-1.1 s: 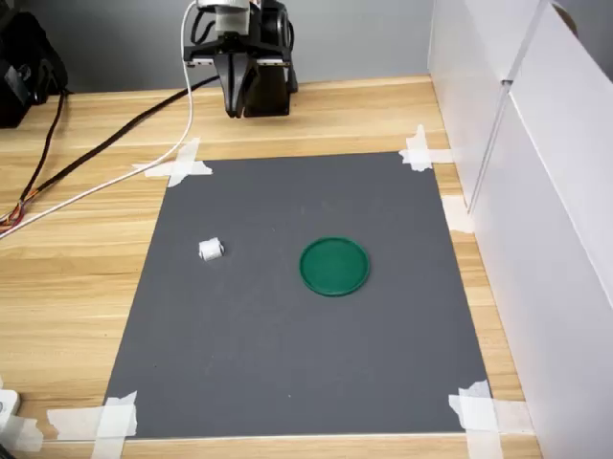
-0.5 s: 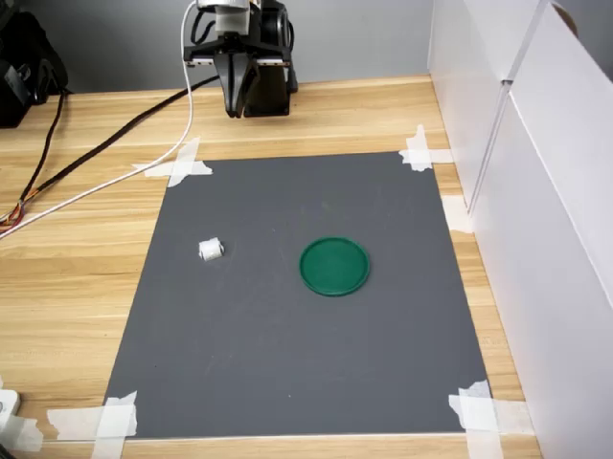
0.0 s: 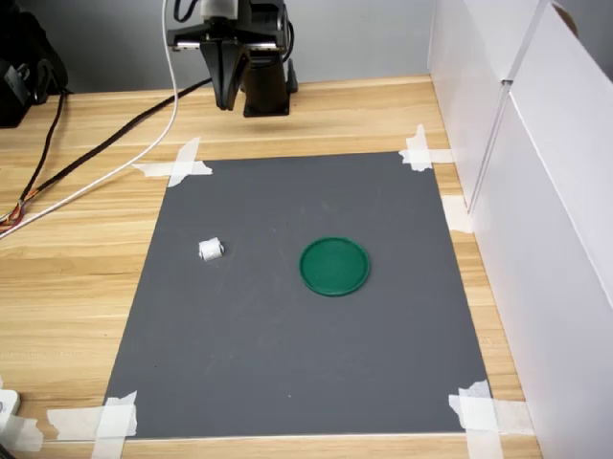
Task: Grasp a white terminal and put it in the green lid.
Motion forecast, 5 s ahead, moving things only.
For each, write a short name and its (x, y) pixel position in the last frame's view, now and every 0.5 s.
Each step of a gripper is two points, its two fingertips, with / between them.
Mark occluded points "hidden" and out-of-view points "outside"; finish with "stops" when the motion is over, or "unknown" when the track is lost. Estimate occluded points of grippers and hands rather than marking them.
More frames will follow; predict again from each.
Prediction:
gripper: (226, 109)/(226, 109) (210, 138)/(210, 138) (199, 161)/(199, 161) (203, 172)/(203, 172) (219, 196)/(219, 196) (227, 203)/(208, 214) (243, 199)/(190, 226) (226, 213)/(173, 239) (231, 226)/(184, 253) (229, 236)/(187, 260) (222, 246)/(198, 259)

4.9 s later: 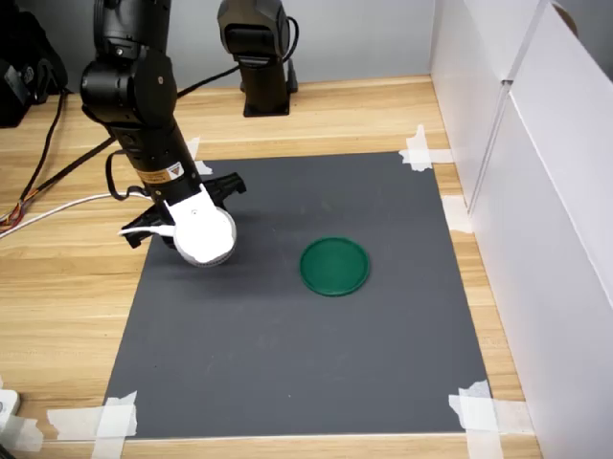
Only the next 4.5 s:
white terminal block: hidden hidden (236, 220) (306, 204) (344, 215) (338, 245) (337, 252) (337, 260) stops
gripper: (223, 245)/(198, 259) (223, 235)/(199, 249) (246, 212)/(222, 227) (317, 191)/(296, 208) (350, 209)/(330, 229) (340, 238)/(323, 258) (343, 230)/(319, 261) (350, 216)/(324, 239) (216, 145)/(215, 145) (225, 71)/(225, 71)

